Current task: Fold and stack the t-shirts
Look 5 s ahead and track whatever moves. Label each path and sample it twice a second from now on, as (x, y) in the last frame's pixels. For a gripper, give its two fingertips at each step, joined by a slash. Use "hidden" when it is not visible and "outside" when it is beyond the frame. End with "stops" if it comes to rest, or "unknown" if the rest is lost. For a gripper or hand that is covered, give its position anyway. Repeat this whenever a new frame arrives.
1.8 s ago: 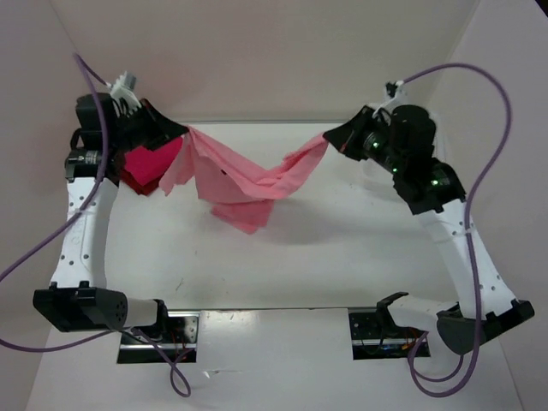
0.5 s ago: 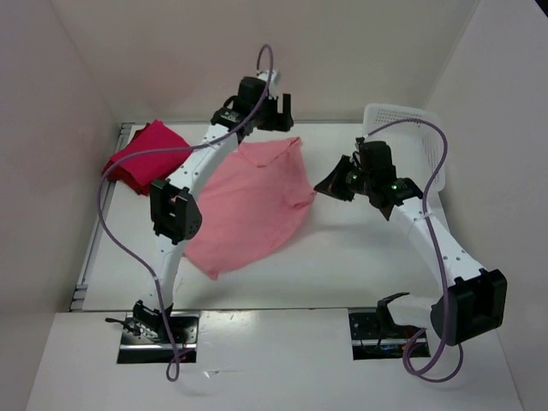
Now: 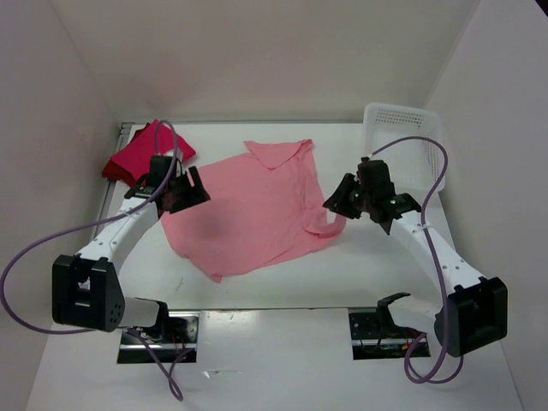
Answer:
pink t-shirt: (249, 208) (250, 208) (252, 207) (260, 203) (272, 197) (267, 195) (268, 195) (267, 190) (265, 190) stops
robot's left gripper: (190, 204)/(209, 197) (171, 228)/(186, 215) (179, 243)/(188, 235) (208, 202)/(208, 202) (209, 190)/(224, 181) (199, 231)/(210, 220) (213, 217)/(213, 217) (179, 230)/(207, 225) (191, 228)/(196, 224) (198, 225)/(204, 219) (187, 220)/(187, 220)
robot's right gripper: (325, 204)/(330, 207) (317, 194)/(321, 195) (303, 195)/(307, 196) (310, 201)/(310, 201) (309, 197)/(313, 198) (305, 199)/(308, 200) (303, 204)/(307, 204) (300, 207)/(307, 208) (303, 208)/(303, 208) (303, 205)/(305, 206) (306, 205)/(313, 206)

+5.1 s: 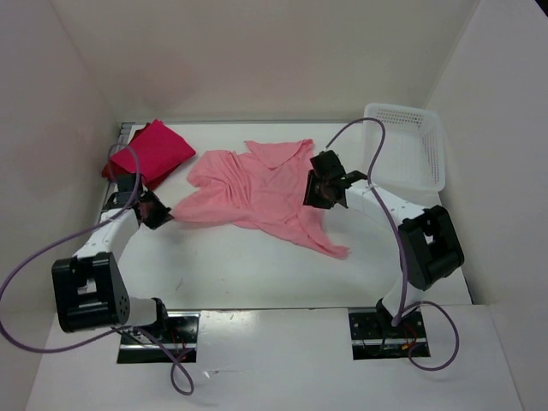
robot's left gripper: (173, 217)/(173, 217) (167, 221)/(167, 221) (163, 217)/(163, 217) (159, 217)/(159, 217) (156, 202)/(156, 202) (161, 188)/(161, 188) (171, 187)/(171, 187) (171, 186)/(171, 186) (171, 183)/(171, 183) (169, 170)/(169, 170) (170, 172)/(170, 172)
robot's right gripper: (305, 203)/(313, 205) (296, 195)/(306, 196) (300, 196)/(300, 196) (344, 181)/(348, 182) (342, 214)/(348, 217) (319, 257)/(330, 264) (324, 254)/(336, 263) (325, 253)/(332, 258) (315, 261)/(325, 268) (312, 267)/(321, 271) (317, 270)/(317, 270)

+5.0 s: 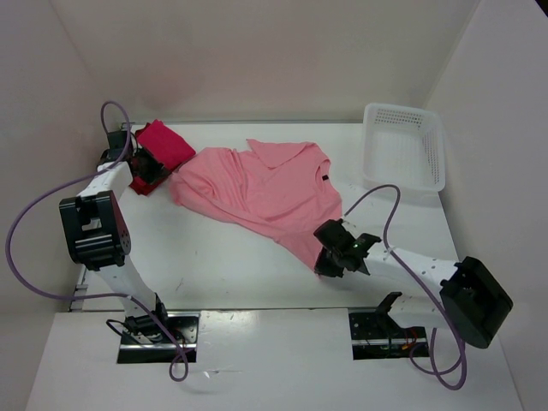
pink t-shirt: (263, 193) (258, 182) (335, 189) (366, 201) (356, 217) (282, 170) (249, 217) (245, 226) (245, 226) (245, 227) (249, 224)
robot's left gripper: (170, 172)/(170, 172) (171, 170)/(171, 170) (106, 91)/(106, 91) (226, 157)/(227, 157) (252, 202)/(267, 193) (170, 161)/(182, 145) (203, 160)/(219, 153) (229, 161)/(250, 158) (242, 157)/(250, 157) (243, 166)/(243, 166) (155, 91)/(156, 91)
robot's right gripper: (317, 271)/(317, 271) (330, 167)/(330, 167) (407, 83)/(407, 83) (332, 105)/(332, 105) (321, 114)/(321, 114) (278, 74)/(278, 74) (330, 254)/(330, 254) (332, 257)/(332, 257) (326, 250)/(326, 250) (323, 246)/(323, 246) (328, 190)/(328, 190)

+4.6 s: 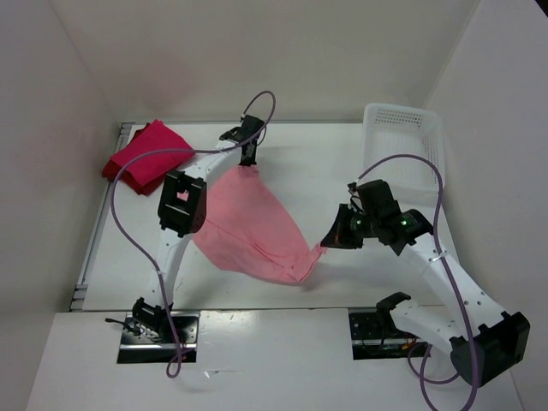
pink t-shirt: (245, 227) (251, 223) (256, 219) (260, 217) (260, 217) (255, 220) (255, 227) (251, 229) (253, 212) (259, 202) (268, 197)
robot's left gripper: (242, 162)/(242, 162) (134, 106)/(146, 99) (167, 174)/(178, 169) (179, 201)/(198, 194) (222, 190)/(239, 188) (224, 193)/(224, 193) (204, 221)/(214, 219) (199, 209)/(222, 202) (232, 177)/(232, 177) (228, 127)/(251, 124) (177, 212)/(192, 201)
robot's right gripper: (322, 243)/(322, 243) (328, 201)/(328, 201) (344, 248)/(344, 248) (341, 244)/(341, 244) (335, 238)/(335, 238) (334, 238)/(334, 238) (335, 237)/(335, 237) (345, 236)/(345, 236) (344, 237)/(344, 237) (343, 234)/(343, 234) (342, 232)/(342, 232)

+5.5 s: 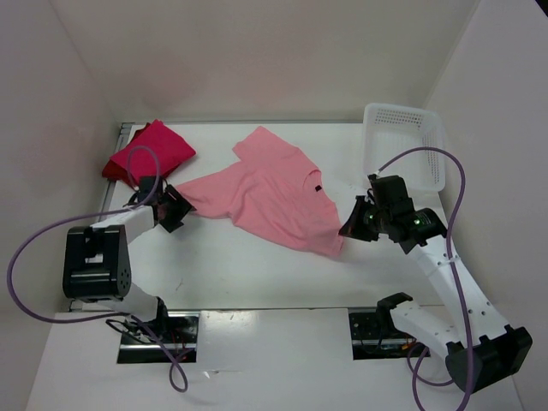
pink t-shirt: (276, 192) (274, 193) (239, 214) (235, 196) (239, 185) (228, 196) (248, 206) stops
robot's left gripper: (183, 222)/(194, 209) (189, 198)/(189, 198) (172, 159)/(172, 159) (188, 145)/(188, 145) (163, 131)/(163, 131) (168, 102)/(168, 102) (203, 157)/(224, 148) (195, 226)/(196, 225) (193, 229)/(196, 225) (190, 234)/(194, 230) (191, 231)/(195, 225)
robot's right gripper: (341, 232)/(341, 232) (339, 230)/(339, 230) (334, 221)/(334, 221) (336, 208)/(336, 208) (344, 199)/(344, 199) (345, 188)/(345, 188) (341, 192)/(341, 192) (338, 203)/(338, 203) (337, 205)/(337, 205) stops

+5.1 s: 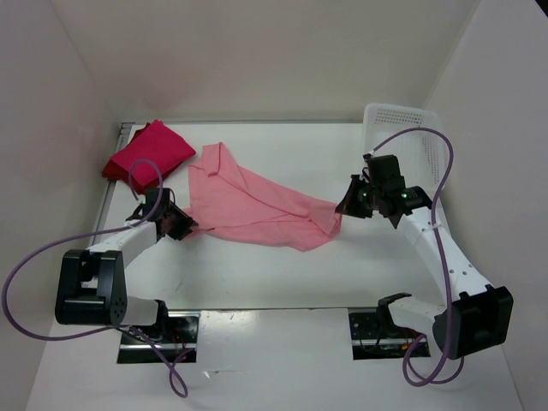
pink t-shirt: (250, 205) (250, 205) (254, 199) (263, 163) (262, 124) (250, 151) (273, 96) (280, 137) (272, 185) (270, 199) (270, 198)
robot's left gripper: (191, 229)/(195, 223) (193, 226)/(196, 221) (194, 214)/(194, 214) (117, 75)/(117, 75) (107, 47)/(107, 47) (152, 84)/(152, 84) (132, 45)/(132, 45) (169, 174)/(169, 174) (164, 196)/(164, 196) (164, 222)/(164, 222) (171, 235)/(185, 226)
robot's right gripper: (337, 210)/(337, 210) (336, 210)/(336, 210) (337, 208)/(337, 208) (396, 105)/(396, 105) (427, 44)/(427, 44) (333, 59)/(333, 59) (390, 11)/(390, 11) (350, 197)/(350, 197) (348, 227)/(348, 227) (348, 244)/(348, 244) (349, 230)/(349, 230)

